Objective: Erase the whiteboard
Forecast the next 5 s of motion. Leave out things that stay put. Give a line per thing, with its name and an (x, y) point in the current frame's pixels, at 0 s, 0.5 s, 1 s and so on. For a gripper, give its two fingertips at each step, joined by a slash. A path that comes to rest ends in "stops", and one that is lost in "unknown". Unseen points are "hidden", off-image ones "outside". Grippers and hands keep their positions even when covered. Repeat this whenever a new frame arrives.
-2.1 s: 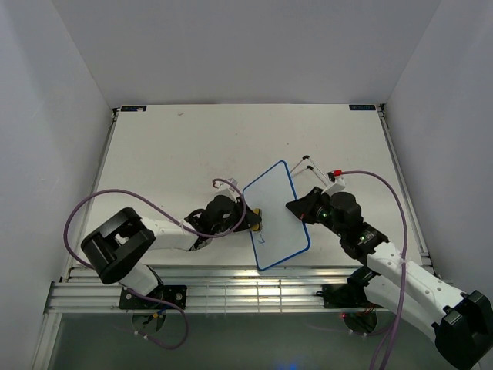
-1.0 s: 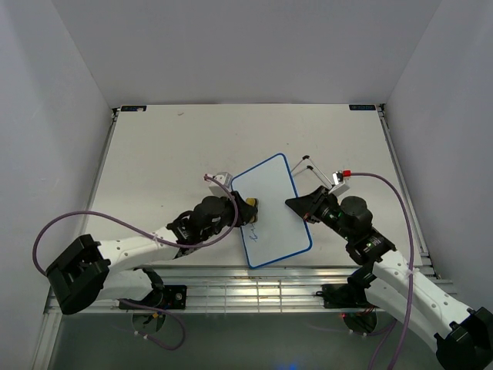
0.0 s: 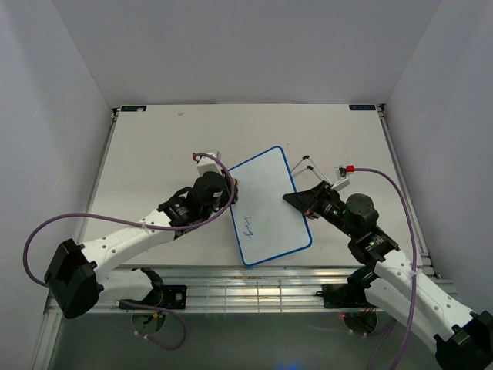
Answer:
blue-framed whiteboard: (266, 207) (266, 207) (266, 206) (266, 205) (265, 209) (266, 208) (268, 205) (271, 200) (270, 194) (270, 195) (271, 201)
yellow eraser: (233, 191) (236, 187) (235, 179) (233, 171) (232, 182) (236, 195) (245, 211) (256, 229) (248, 214) (253, 196) (250, 204)
robot's left gripper: (229, 190)/(237, 189) (235, 190)/(243, 189) (231, 179)/(239, 179) (230, 169)/(238, 168) (227, 183)/(234, 181) (232, 195)/(240, 193) (245, 209)/(252, 208) (252, 230)/(260, 229) (243, 215)/(251, 213) (250, 194)/(258, 194) (243, 203)/(250, 201)
robot's right gripper: (284, 195)/(285, 195) (284, 195)/(285, 195) (286, 193)/(286, 193) (286, 193)/(286, 194) (284, 195)/(285, 196) (285, 194)/(286, 194) (286, 192)/(286, 192) (287, 190)/(288, 190) (289, 184)/(290, 185) (289, 185)/(290, 185) (288, 190)/(289, 191)

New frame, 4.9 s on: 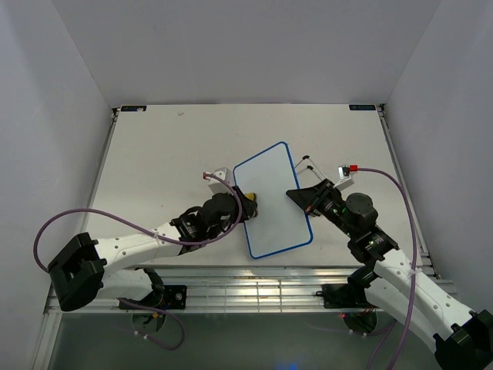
blue-framed whiteboard: (271, 201) (270, 200) (272, 203) (271, 205) (271, 206) (270, 203) (269, 202) (267, 204) (272, 195) (284, 188) (298, 176)
yellow eraser: (252, 205) (239, 195) (254, 197) (249, 196) (244, 195) (242, 189) (240, 179) (237, 168) (230, 178) (220, 189) (213, 213)
robot's left gripper: (247, 203)/(254, 202) (235, 195)/(242, 193) (257, 196)/(265, 196) (254, 194)/(261, 193) (239, 195)/(246, 194) (238, 188)/(245, 187) (238, 177)/(244, 177) (234, 168)/(241, 167) (226, 178)/(233, 176) (213, 188)/(221, 185) (209, 212)/(216, 210)
robot's right gripper: (288, 190)/(288, 191) (288, 190)/(289, 190) (287, 192)/(288, 193) (288, 194)/(289, 195) (287, 195)/(288, 196) (286, 192)/(287, 193) (286, 192)/(287, 192) (286, 194)/(287, 194) (288, 185)/(289, 185) (296, 172)/(297, 172) (304, 161)/(305, 160)

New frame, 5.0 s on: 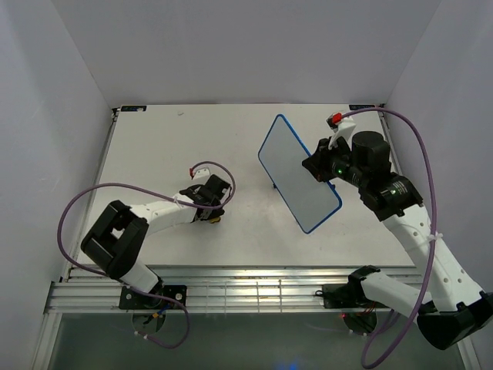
blue-framed whiteboard: (298, 176) (312, 178) (316, 179) (315, 177) (314, 177) (314, 180) (317, 181) stops
robot's left gripper: (209, 212)/(216, 210) (203, 213)/(224, 207) (197, 207)/(222, 202) (201, 215)/(224, 217) (203, 217)/(225, 219) (204, 216)/(226, 219) (207, 218)/(228, 222) (202, 216)/(224, 219) (179, 206)/(205, 203) (155, 193)/(180, 184) (143, 179)/(171, 173)
robot's right gripper: (304, 161)/(305, 160) (315, 163)/(316, 162) (319, 162)/(320, 162) (317, 158)/(318, 158) (318, 160)/(319, 160) (318, 165)/(320, 164) (318, 168)/(332, 163) (319, 172)/(341, 167) (331, 160)/(356, 159) (338, 167)/(366, 165) (345, 193)/(374, 190)

